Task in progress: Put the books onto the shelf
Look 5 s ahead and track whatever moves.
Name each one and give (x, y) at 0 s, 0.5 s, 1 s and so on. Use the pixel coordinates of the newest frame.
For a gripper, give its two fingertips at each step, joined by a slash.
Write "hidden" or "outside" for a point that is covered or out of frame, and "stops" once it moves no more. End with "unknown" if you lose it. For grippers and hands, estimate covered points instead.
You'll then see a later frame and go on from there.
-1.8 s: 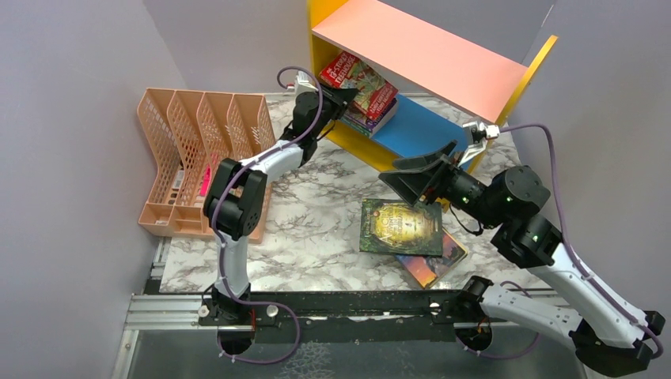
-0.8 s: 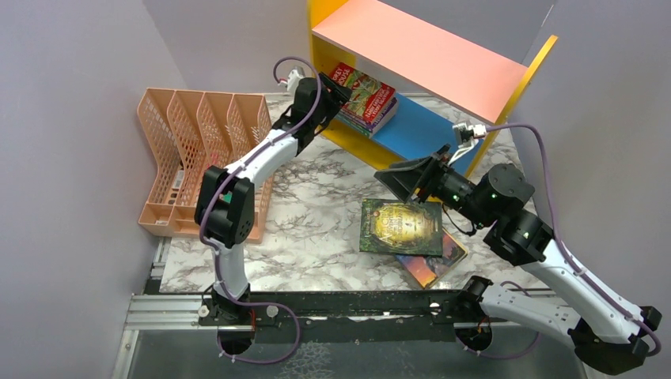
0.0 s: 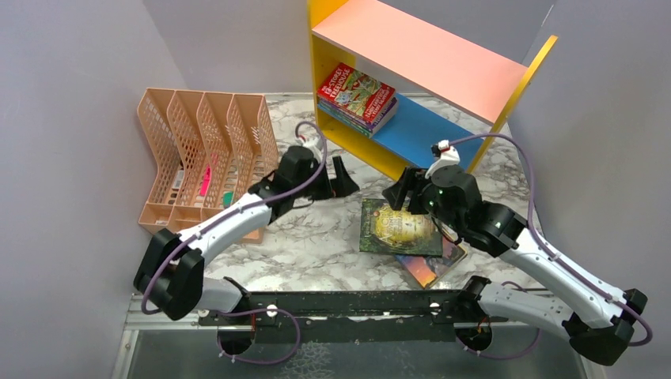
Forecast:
green and gold book: (402, 227) (402, 227) (402, 227) (399, 221) (385, 197) (359, 174) (339, 150) (348, 162) (349, 183) (350, 201) (360, 200)
robot's left gripper: (334, 189)/(358, 186) (354, 242)/(375, 241) (366, 248)/(383, 243) (372, 240)/(378, 238) (360, 207)/(360, 206) (337, 178)/(337, 179) (317, 153)/(317, 154) (322, 161)/(322, 162) (318, 186)/(318, 187) (315, 201)/(315, 202) (300, 162)/(317, 192)
robot's right gripper: (385, 191)/(408, 192) (390, 207)/(412, 210) (386, 205)/(405, 208) (386, 205)/(404, 208) (386, 204)/(406, 203) (381, 190)/(405, 181) (358, 185)/(383, 172) (359, 180)/(382, 159) (363, 188)/(381, 157) (356, 202)/(357, 197) (364, 196)/(366, 192)

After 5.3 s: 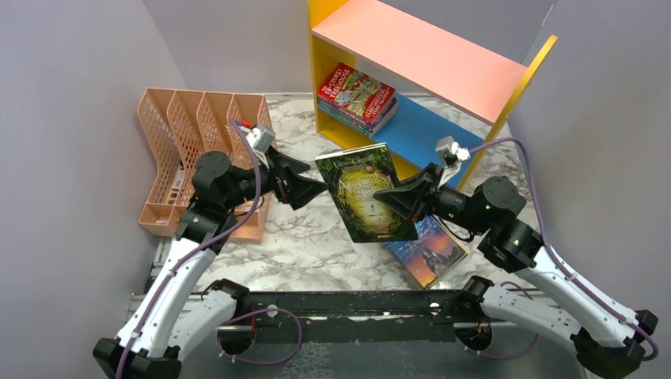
green and gold book: (367, 193) (363, 191) (359, 192) (356, 194) (373, 181) (394, 163) (416, 145) (429, 136) (428, 143) (429, 149) (430, 149)
robot's left gripper: (312, 167)/(327, 185) (327, 189)/(328, 207) (341, 205)/(341, 216) (347, 215)/(347, 217) (350, 196)/(350, 197) (385, 191)/(386, 191) (420, 158)/(421, 158) (437, 153)/(438, 152) (433, 156)/(435, 154) (436, 168)/(447, 155) (414, 177)/(436, 164)
robot's right gripper: (376, 192)/(377, 189) (376, 188)/(377, 186) (371, 191)/(371, 188) (368, 191)/(368, 188) (381, 171)/(396, 160) (425, 156)/(444, 143) (435, 163)/(453, 149) (453, 170)/(469, 157) (448, 173)/(464, 161) (440, 175)/(456, 164) (434, 178)/(450, 169)

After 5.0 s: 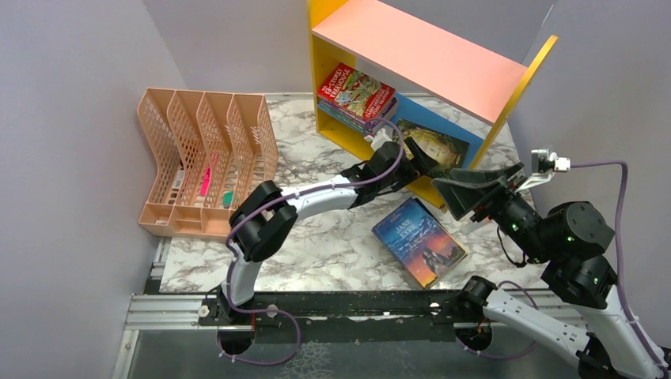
robot's left gripper: (415, 177)/(436, 164) (402, 171)/(420, 162) (407, 164)/(420, 158) (401, 157)/(413, 152) (399, 154)/(406, 151) (389, 151)/(404, 146) (367, 172)/(392, 169) (358, 239)/(381, 237) (371, 245)/(391, 241) (375, 244)/(392, 240) (382, 250)/(395, 247)
robot's right gripper: (434, 178)/(451, 169) (433, 177)/(449, 170) (431, 177)/(448, 172) (432, 177)/(449, 172) (431, 178)/(448, 174) (430, 180)/(447, 176) (403, 196)/(424, 195) (398, 217)/(426, 220) (403, 211)/(433, 212) (405, 214)/(435, 216) (403, 219)/(425, 225)

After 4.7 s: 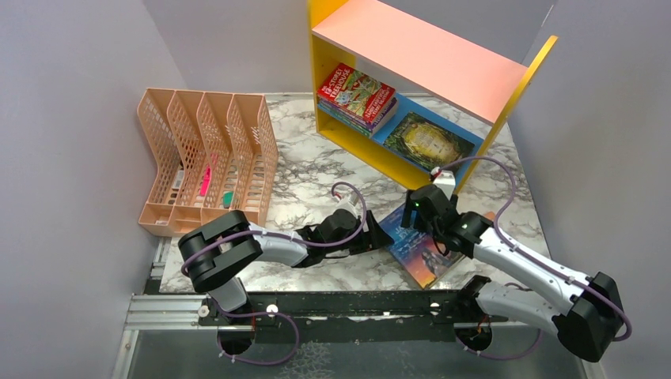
blue Jane Eyre book: (419, 243) (407, 244) (394, 246) (384, 234) (370, 202) (361, 185) (356, 188) (347, 192) (343, 190) (344, 168) (376, 148)
robot's left gripper: (377, 246)/(393, 242) (380, 249)/(390, 246) (380, 230)/(387, 227) (383, 219)/(386, 218) (365, 175)/(366, 173) (357, 154)/(357, 152) (343, 167)/(344, 164) (334, 192)/(335, 192) (330, 197)/(330, 196) (333, 179)/(335, 177) (378, 136)/(381, 134)
robot's right gripper: (404, 216)/(432, 219) (401, 220)/(421, 227) (393, 225)/(412, 231) (387, 222)/(407, 228) (384, 196)/(403, 202) (369, 194)/(376, 196) (371, 202)/(373, 202) (362, 203)/(364, 203) (357, 190)/(365, 190) (400, 177)/(413, 165) (425, 179)/(435, 161)

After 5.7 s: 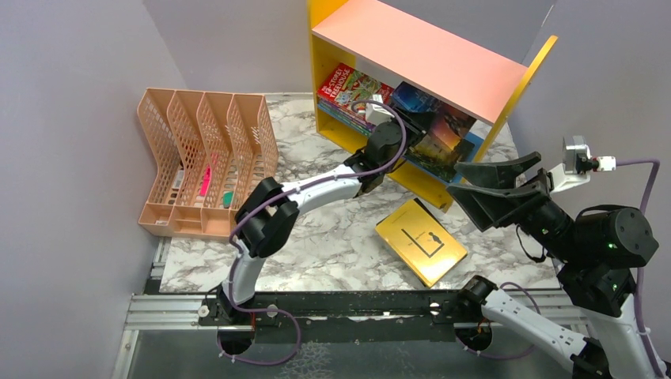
blue Jane Eyre book: (430, 121) (431, 127) (431, 133) (432, 139) (428, 139) (425, 141) (424, 141) (422, 141) (424, 141) (429, 138) (431, 137)
robot's left gripper: (428, 115)/(431, 112) (426, 133)/(429, 129) (428, 143)/(430, 140) (427, 149)/(429, 146) (421, 149)/(426, 143) (415, 156)/(430, 139) (390, 155)/(415, 144) (304, 153)/(332, 144) (281, 174)/(309, 165) (285, 190)/(312, 182) (285, 192)/(312, 184)
robot's right gripper: (448, 182)/(455, 162) (441, 183)/(449, 166) (436, 183)/(445, 168) (435, 183)/(445, 169) (435, 183)/(444, 170) (436, 185)/(446, 173) (427, 182)/(438, 177) (386, 190)/(394, 190) (377, 175)/(386, 173) (377, 156)/(387, 152) (385, 151)/(395, 148)

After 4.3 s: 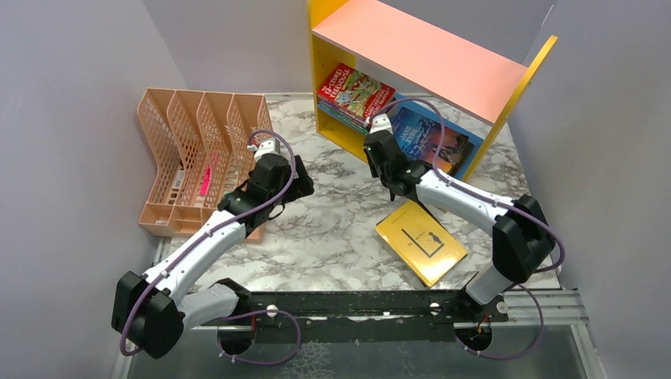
yellow book: (421, 243) (421, 243) (421, 243) (421, 243) (421, 243) (421, 243) (421, 243) (421, 243) (414, 243) (405, 242) (396, 242)
robot's left gripper: (284, 189)/(312, 181) (285, 191)/(312, 183) (285, 192)/(312, 184) (286, 193)/(313, 185) (290, 193)/(316, 186) (322, 210)/(345, 205) (364, 241)/(384, 235) (384, 236)/(392, 233) (383, 220)/(383, 220) (367, 232)/(377, 227) (383, 244)/(384, 243)
robot's right gripper: (376, 162)/(386, 159) (382, 152)/(392, 149) (395, 154)/(404, 151) (419, 170)/(429, 167) (416, 175)/(428, 172) (407, 210)/(436, 211) (407, 216)/(436, 221) (407, 216)/(434, 221) (401, 216)/(426, 220) (401, 225)/(425, 229) (401, 227)/(421, 232)

